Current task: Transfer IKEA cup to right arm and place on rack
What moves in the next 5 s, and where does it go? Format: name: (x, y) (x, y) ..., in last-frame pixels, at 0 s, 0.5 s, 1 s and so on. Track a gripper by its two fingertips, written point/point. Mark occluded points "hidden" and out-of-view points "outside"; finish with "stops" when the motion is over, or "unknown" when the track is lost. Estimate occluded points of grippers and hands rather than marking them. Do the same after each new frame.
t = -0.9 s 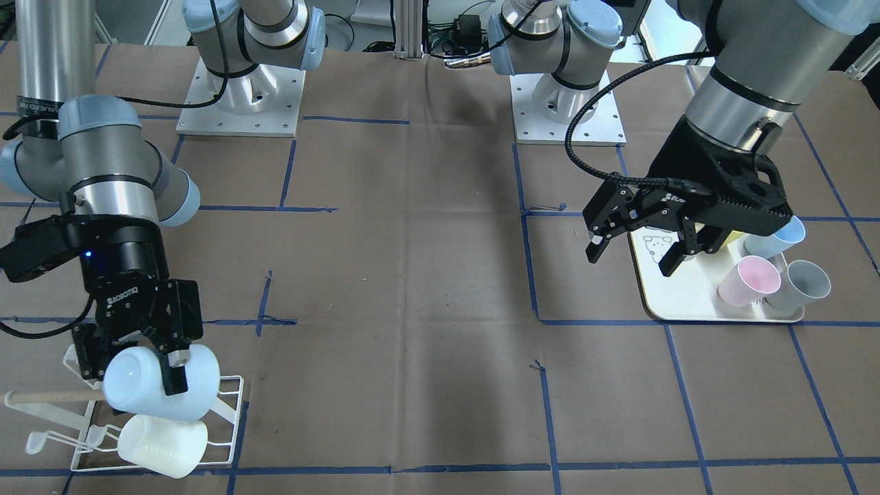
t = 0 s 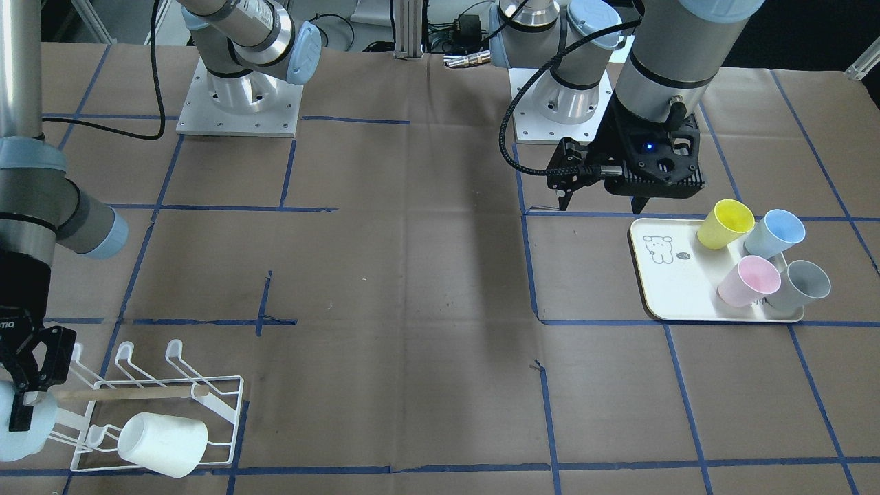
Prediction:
pale blue cup: (6, 422) (2, 438) (5, 449) (25, 448) (45, 447) (58, 447) stops
robot's left gripper: (631, 210)/(565, 206) (624, 194)/(559, 191) (623, 193)/(558, 191) (621, 201)/(557, 199) stops
robot's right gripper: (14, 431)/outside outside outside (17, 463)/outside (31, 460)/outside (59, 447)/outside (43, 444)/outside (1, 429)/outside (6, 393)/outside (55, 374)/outside (137, 325)/(67, 330)

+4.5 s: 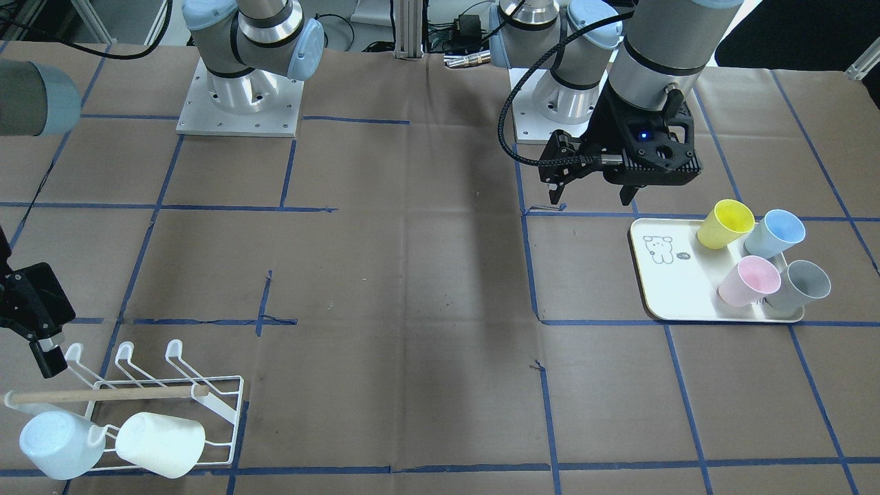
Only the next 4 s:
robot's right gripper: (52, 375)/outside (126, 332)/(55, 337) (248, 225)/(180, 235) (261, 157)/(196, 164) (270, 154)/(208, 153) (275, 149)/(213, 148) (272, 154)/(208, 153) stops

